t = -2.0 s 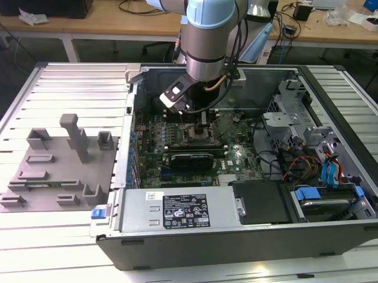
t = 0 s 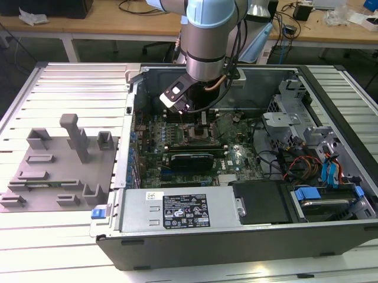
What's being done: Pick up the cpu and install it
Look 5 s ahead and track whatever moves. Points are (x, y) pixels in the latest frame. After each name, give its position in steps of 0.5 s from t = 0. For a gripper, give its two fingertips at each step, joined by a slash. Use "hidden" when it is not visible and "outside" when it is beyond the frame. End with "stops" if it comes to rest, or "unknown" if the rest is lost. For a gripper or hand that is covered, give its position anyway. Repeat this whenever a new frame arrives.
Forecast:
gripper: (198, 134)/(198, 134) (198, 134)/(198, 134) (198, 135)/(198, 135) (198, 135)/(198, 134) (199, 130)/(199, 130) (200, 124)/(200, 124) (200, 120)/(200, 120) (200, 120)/(200, 120) (200, 120)/(200, 120) (200, 120)/(200, 120) (201, 115)/(201, 114)

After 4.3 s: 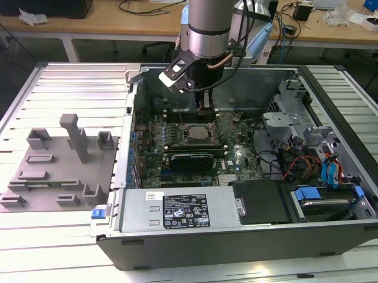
gripper: (200, 120)/(200, 120) (201, 116)/(201, 116) (201, 112)/(201, 112) (202, 112)/(202, 112) (208, 112)/(208, 112) (215, 112)/(215, 112) (227, 113)/(227, 112) (235, 113)/(234, 113) (243, 114)/(243, 114) (243, 117)/(243, 117) (242, 120)/(242, 120)

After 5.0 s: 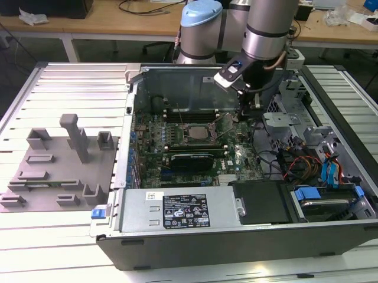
gripper: (242, 120)/(242, 120) (241, 123)/(241, 123) (240, 124)/(240, 124) (240, 124)/(240, 124) (240, 123)/(239, 123) (239, 122)/(239, 122) (238, 122)/(238, 122) (238, 122)/(238, 122) (237, 122)/(237, 122) (235, 122)/(235, 122) (232, 122)/(232, 122)

